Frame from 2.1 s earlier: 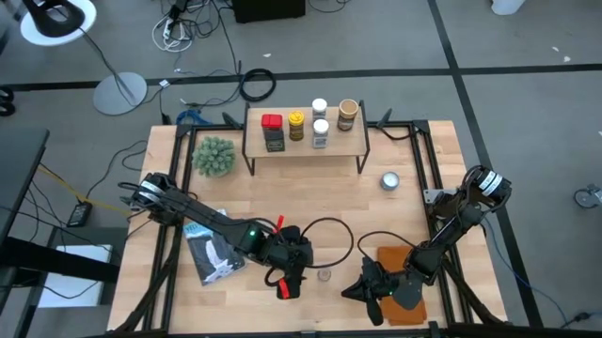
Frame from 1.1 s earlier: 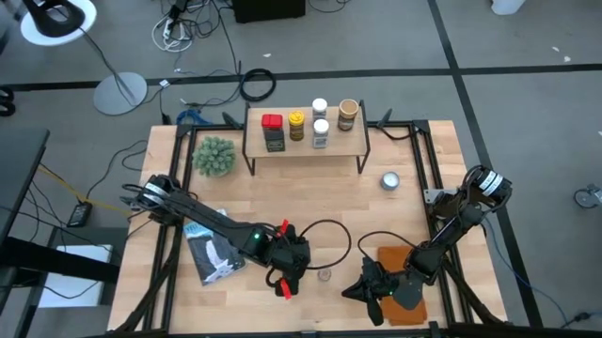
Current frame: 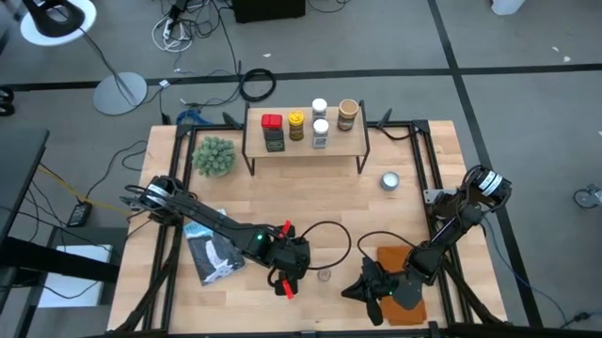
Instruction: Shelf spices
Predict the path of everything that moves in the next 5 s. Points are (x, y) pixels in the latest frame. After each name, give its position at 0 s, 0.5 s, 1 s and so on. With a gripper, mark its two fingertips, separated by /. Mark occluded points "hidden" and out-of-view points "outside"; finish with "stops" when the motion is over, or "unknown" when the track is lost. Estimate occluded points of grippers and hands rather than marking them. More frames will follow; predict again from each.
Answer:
green-lidded spice jar: hidden hidden hidden (304, 195) (297, 152) (298, 143) (298, 138) stops
robot's left gripper: (298, 254)/(299, 270) (299, 255)/(299, 270) (301, 233)/(299, 249) (306, 185)/(304, 200) (298, 143)/(299, 157) (296, 127)/(297, 141) (298, 127)/(297, 141) (298, 128)/(297, 142) (301, 128)/(301, 141) (300, 128)/(299, 141) (297, 124)/(298, 137)

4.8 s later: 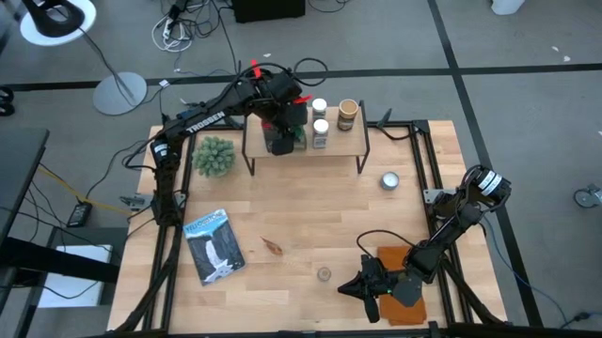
robot's left gripper: (299, 127)/(299, 140) (298, 126)/(298, 141) (299, 125)/(299, 141) (300, 118)/(300, 135) (312, 137)/(309, 155) (304, 161)/(305, 180) (260, 182)/(261, 200) (247, 184)/(249, 200) (247, 193)/(249, 209) (247, 195)/(249, 210) (244, 194)/(243, 211)
robot's right gripper: (339, 290)/(339, 290) (339, 290)/(339, 290) (339, 290)/(339, 290) (339, 290)/(339, 290) (339, 291)/(339, 291) (342, 295)/(342, 295) (335, 286)/(335, 286) (323, 264)/(323, 263) (318, 252)/(318, 251) (314, 241)/(314, 241) (314, 245)/(314, 244)

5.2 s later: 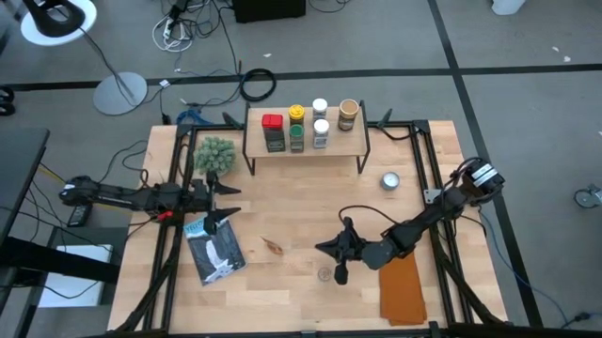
small clear spice jar: (324, 274) (324, 274) (324, 274) (324, 274) (321, 275) (316, 277) (313, 278) (309, 274) (306, 271) stops
robot's right gripper: (315, 247)/(316, 246) (330, 246)/(330, 245) (346, 264)/(347, 260) (340, 277)/(341, 264) (327, 286)/(326, 272) (322, 283)/(320, 271) (317, 283)/(315, 270) (310, 274)/(309, 261) (307, 279)/(305, 265) (291, 276)/(289, 262) (290, 276)/(289, 260)

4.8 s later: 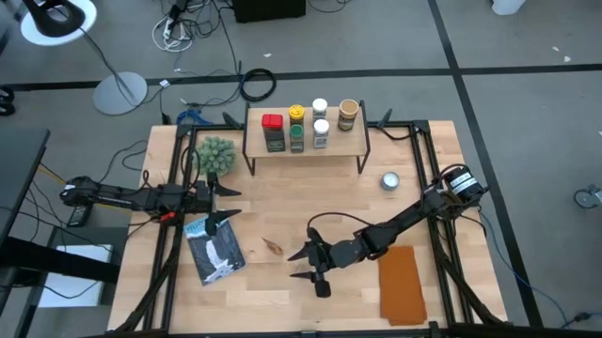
robot's right gripper: (290, 275)/(288, 261) (297, 276)/(295, 255) (298, 281)/(296, 257) (296, 276)/(293, 253) (296, 286)/(293, 268) (305, 285)/(301, 268) (306, 282)/(303, 270) (310, 272)/(309, 260) (322, 225)/(323, 212) (337, 171)/(342, 158) (343, 146)/(349, 136)

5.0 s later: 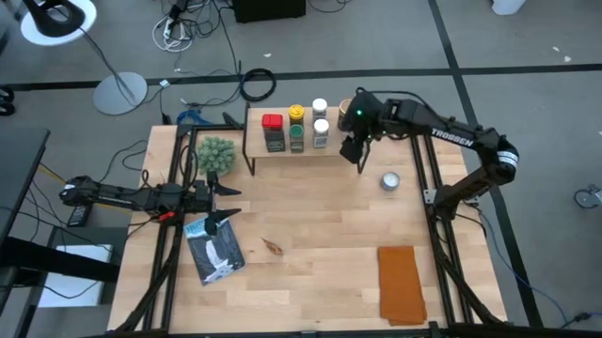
robot's right gripper: (343, 146)/(349, 136) (342, 145)/(348, 136) (342, 146)/(348, 137) (341, 145)/(348, 136) (341, 145)/(348, 136) (341, 145)/(348, 136) (340, 146)/(350, 134) (347, 146)/(358, 131) (351, 185)/(361, 170) (336, 228)/(342, 211) (337, 239)/(338, 222)

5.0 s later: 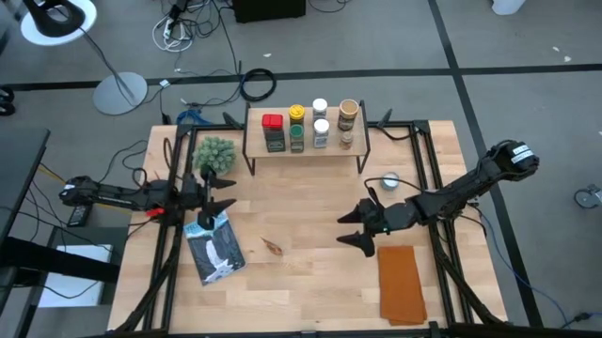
orange spice packet: (272, 246) (272, 246) (272, 246) (272, 246) (272, 246) (271, 245) (267, 212) (258, 143) (258, 107) (260, 93) (261, 85)
robot's left gripper: (236, 184)/(236, 201) (233, 179)/(231, 195) (250, 202)/(248, 216) (267, 229)/(264, 244) (269, 237)/(265, 251) (268, 242)/(267, 244) (266, 211)/(266, 211) (252, 133)/(252, 133) (251, 93)/(251, 93) (251, 83)/(251, 83) (253, 78)/(253, 78)
robot's right gripper: (337, 239)/(338, 222) (336, 237)/(337, 219) (339, 236)/(343, 218) (339, 235)/(343, 217) (339, 236)/(343, 218) (339, 236)/(343, 218) (340, 236)/(344, 218) (339, 235)/(343, 216) (337, 229)/(342, 210) (335, 216)/(341, 197) (333, 205)/(341, 187)

